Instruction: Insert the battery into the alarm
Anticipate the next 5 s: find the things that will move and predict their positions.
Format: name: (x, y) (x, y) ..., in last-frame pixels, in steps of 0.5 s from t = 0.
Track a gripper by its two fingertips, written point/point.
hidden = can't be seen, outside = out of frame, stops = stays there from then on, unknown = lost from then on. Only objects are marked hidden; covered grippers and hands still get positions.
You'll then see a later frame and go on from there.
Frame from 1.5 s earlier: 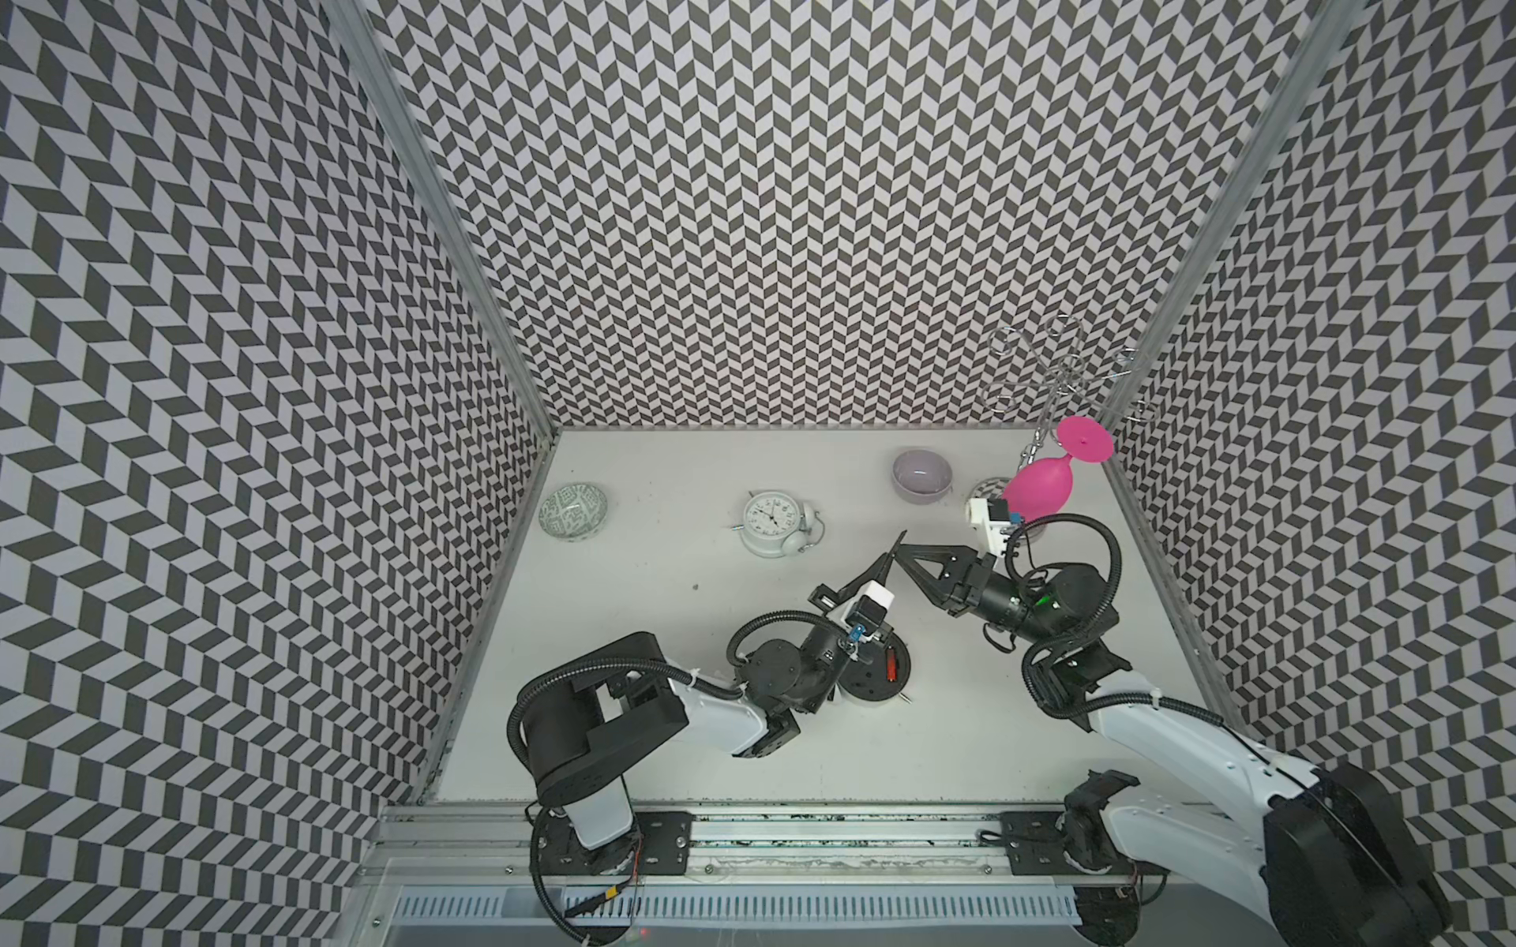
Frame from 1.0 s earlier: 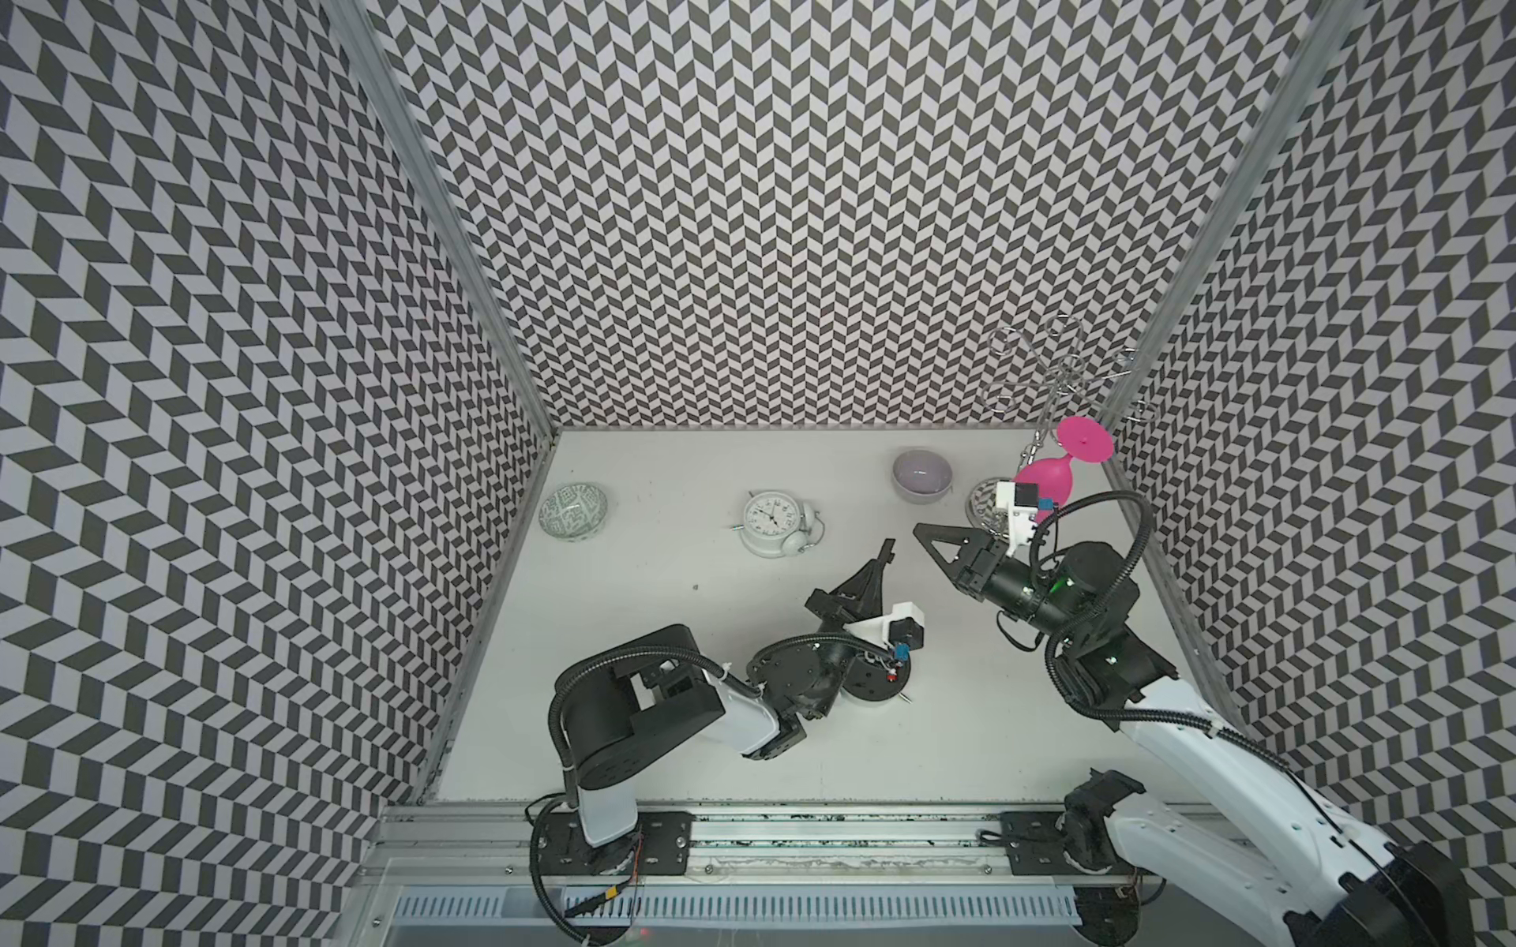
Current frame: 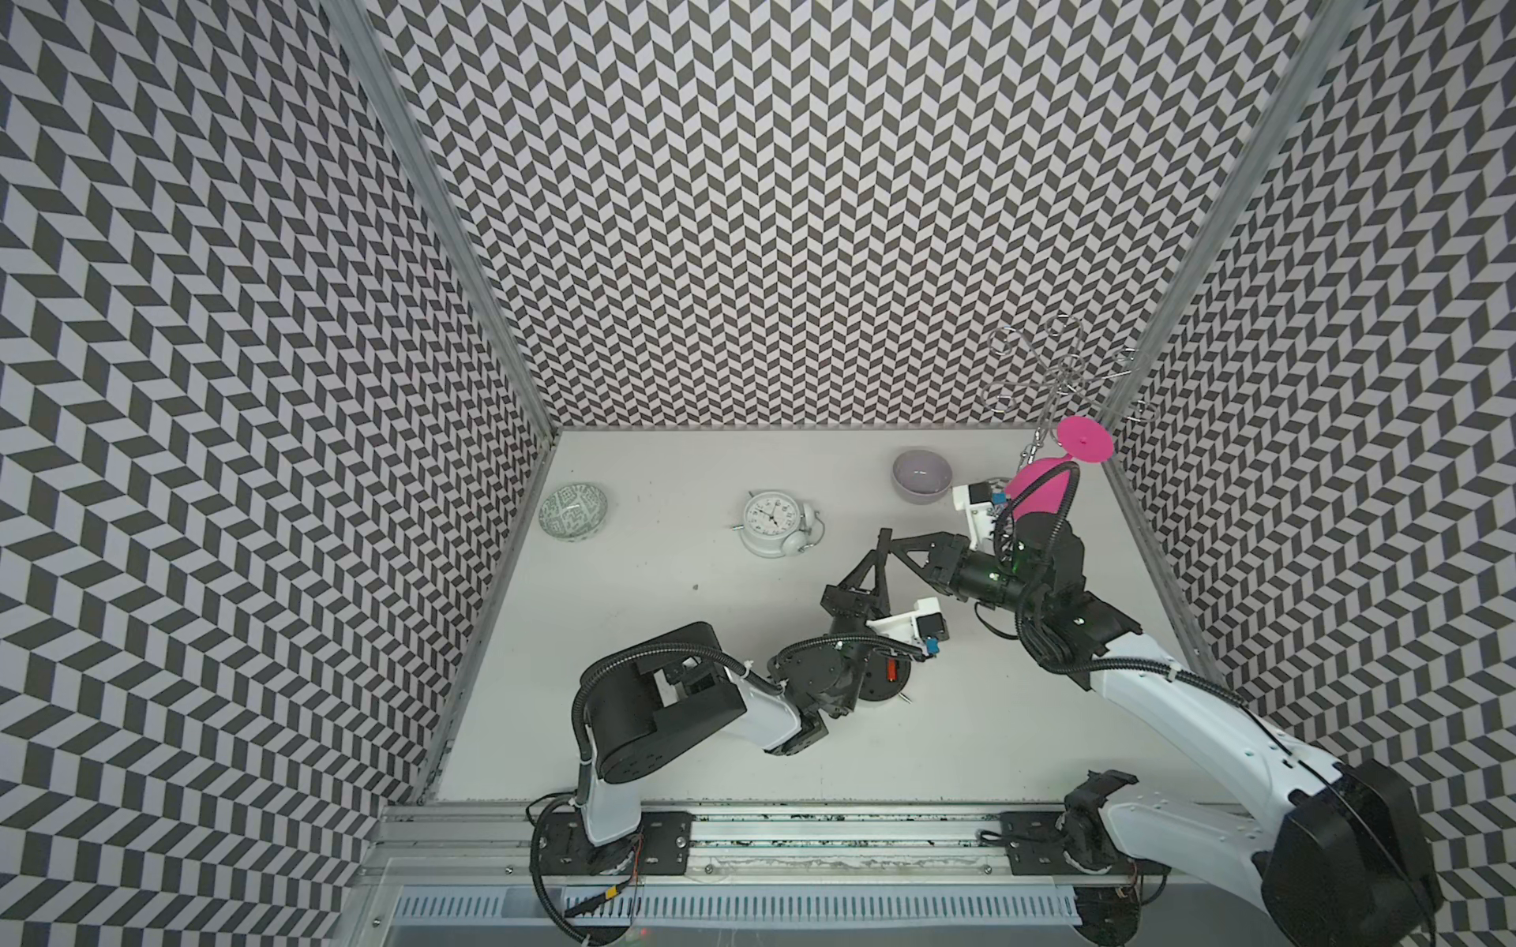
small black battery cover: (884, 542) (886, 540) (889, 537) (893, 546) (903, 603) (908, 648) (909, 661) (905, 661) stops
robot's left gripper: (878, 552)/(879, 553) (878, 552)/(879, 553) (875, 546)/(885, 561) (846, 576)/(866, 602) (768, 548)/(824, 575) (789, 634)/(839, 646) (800, 664)/(847, 665) stops
robot's right gripper: (892, 544)/(897, 549) (891, 545)/(893, 548) (891, 546)/(892, 547) (912, 534)/(913, 535) (933, 587)/(934, 588) (917, 648)/(918, 648) (917, 657)/(918, 658) (911, 659)/(912, 660) (906, 661)/(907, 662) stops

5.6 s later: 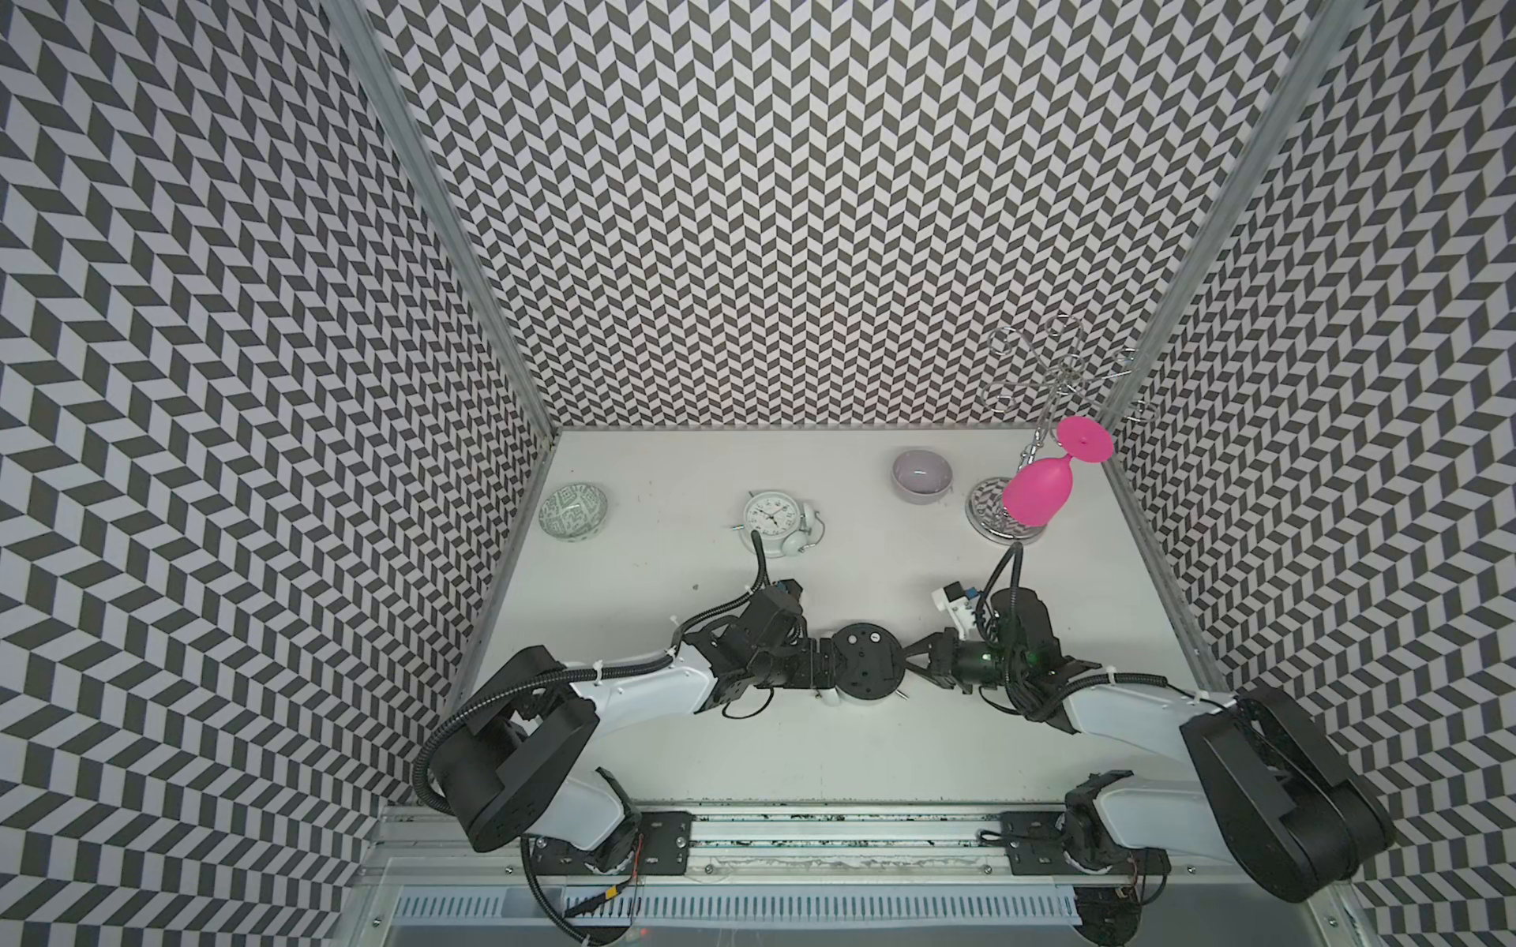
robot's left gripper: (799, 664)/(845, 664) (797, 662)/(844, 662) (797, 662)/(844, 662) (797, 662)/(844, 662) (797, 662)/(844, 662) (797, 662)/(844, 662) (797, 663)/(843, 663) (789, 652)/(840, 652) (780, 661)/(801, 656) (793, 674)/(804, 671) (796, 672)/(800, 671)

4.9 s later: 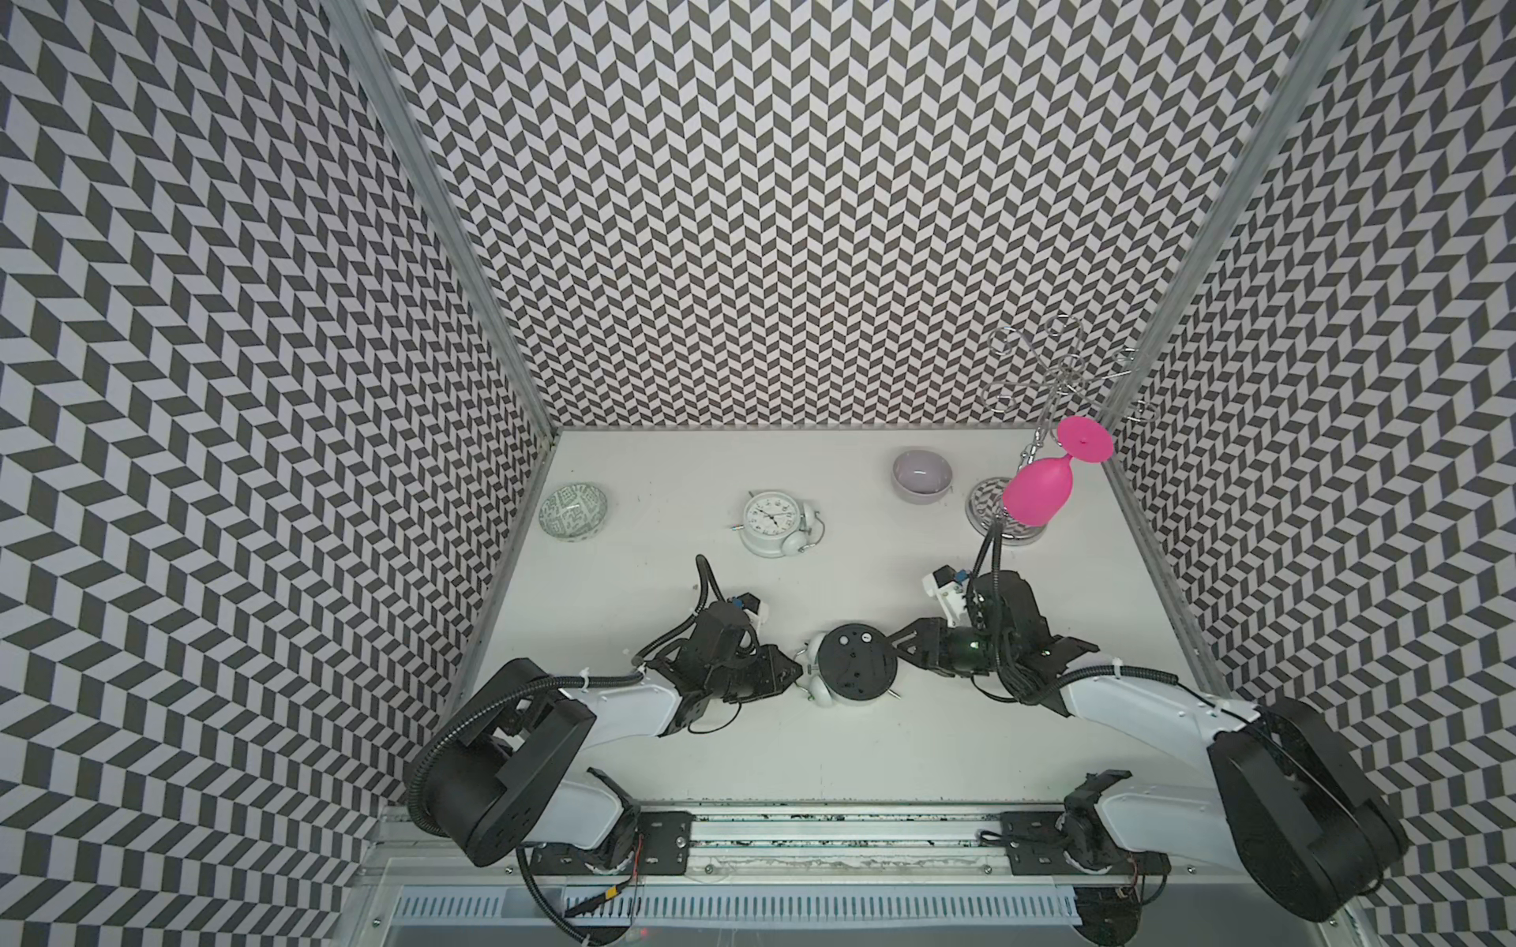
white twin-bell alarm clock with black back: (853, 663) (841, 663) (765, 613) (753, 618) (741, 623) (748, 624) stops
small black battery cover: (879, 665) (869, 665) (791, 618) hidden hidden hidden hidden hidden hidden hidden hidden
robot's left gripper: (794, 673)/(801, 671) (787, 660)/(789, 660) (730, 600)/(732, 600) (710, 589)/(713, 590) (773, 620)/(775, 621) (814, 641)/(820, 642) (805, 607)/(858, 611) (661, 549)/(720, 547) (607, 562)/(671, 561) (606, 554)/(664, 552) (606, 544)/(666, 541)
robot's right gripper: (883, 645)/(896, 650) (886, 646)/(899, 651) (885, 638)/(898, 642) (887, 634)/(899, 637) (902, 632)/(914, 633) (909, 633)/(921, 635) (920, 607)/(940, 612) (994, 549)/(1051, 562) (1026, 539)/(1087, 559) (1023, 535)/(1083, 549) (1011, 535)/(1073, 545)

